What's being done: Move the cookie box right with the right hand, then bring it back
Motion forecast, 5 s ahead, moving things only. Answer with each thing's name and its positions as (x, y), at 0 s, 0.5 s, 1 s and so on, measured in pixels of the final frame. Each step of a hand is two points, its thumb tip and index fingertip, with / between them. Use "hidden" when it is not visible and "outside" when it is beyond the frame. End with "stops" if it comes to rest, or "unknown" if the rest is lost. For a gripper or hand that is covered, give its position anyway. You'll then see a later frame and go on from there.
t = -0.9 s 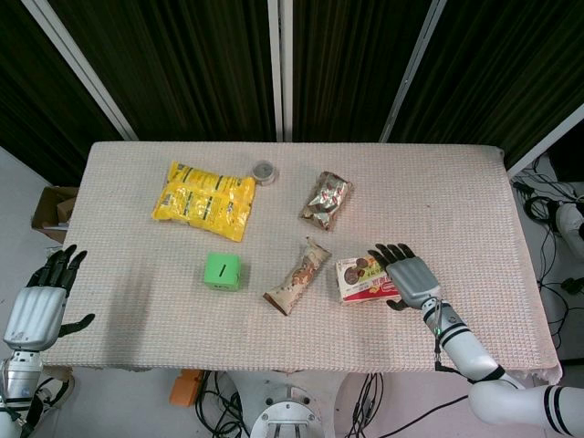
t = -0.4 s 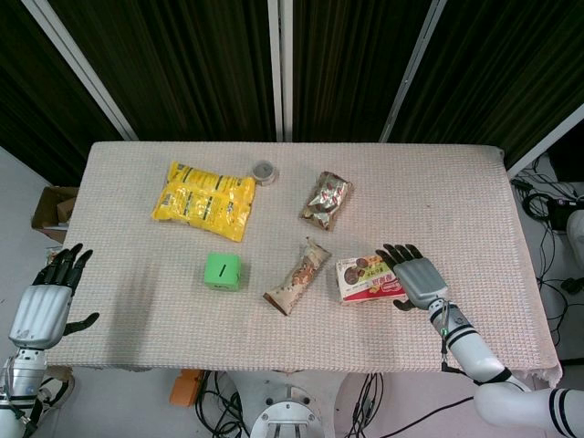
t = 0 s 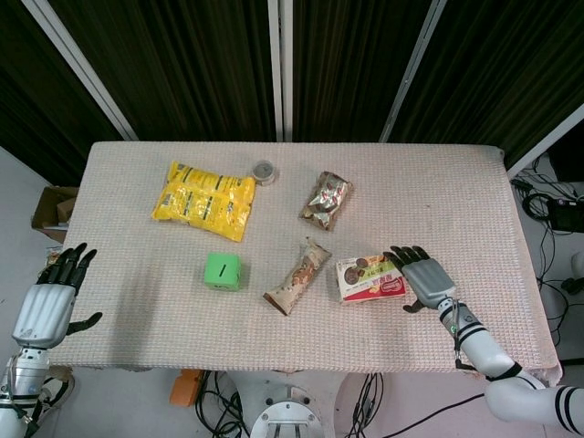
red and white cookie box: (370, 278) (370, 278) (374, 272) (407, 261) (443, 247) (440, 245) (442, 248) (436, 247) stops
right hand: (404, 308)/(384, 253) (398, 299)/(381, 245) (397, 294)/(383, 237) (431, 284)/(413, 223) (456, 268)/(436, 209) (462, 261)/(411, 216) (463, 264)/(414, 220) (459, 262)/(410, 224) (453, 265)/(398, 226) (437, 274)/(429, 212) (490, 278)/(506, 210)

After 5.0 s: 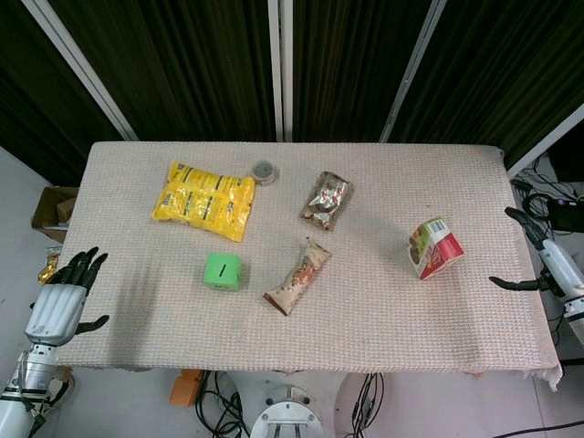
red and white cookie box: (435, 247) (435, 247) (435, 247) (433, 247) (425, 246) (416, 244) (410, 243) (409, 245) (403, 251) (396, 251) (394, 249)
left hand: (108, 317)/(107, 254) (117, 315)/(118, 253) (120, 313)/(123, 252) (126, 311)/(130, 250) (127, 309)/(131, 248) (125, 309)/(129, 247) (122, 310)/(124, 248) (117, 311)/(117, 249) (114, 313)/(114, 251) (113, 313)/(113, 251) (110, 312)/(108, 250)
right hand: (490, 278)/(506, 210) (488, 273)/(495, 212) (473, 265)/(478, 204) (450, 264)/(448, 204) (436, 265)/(430, 206) (424, 263)/(419, 204) (417, 264)/(405, 204) (416, 266)/(395, 208) (410, 271)/(385, 217) (404, 276)/(381, 222) (453, 279)/(451, 220)

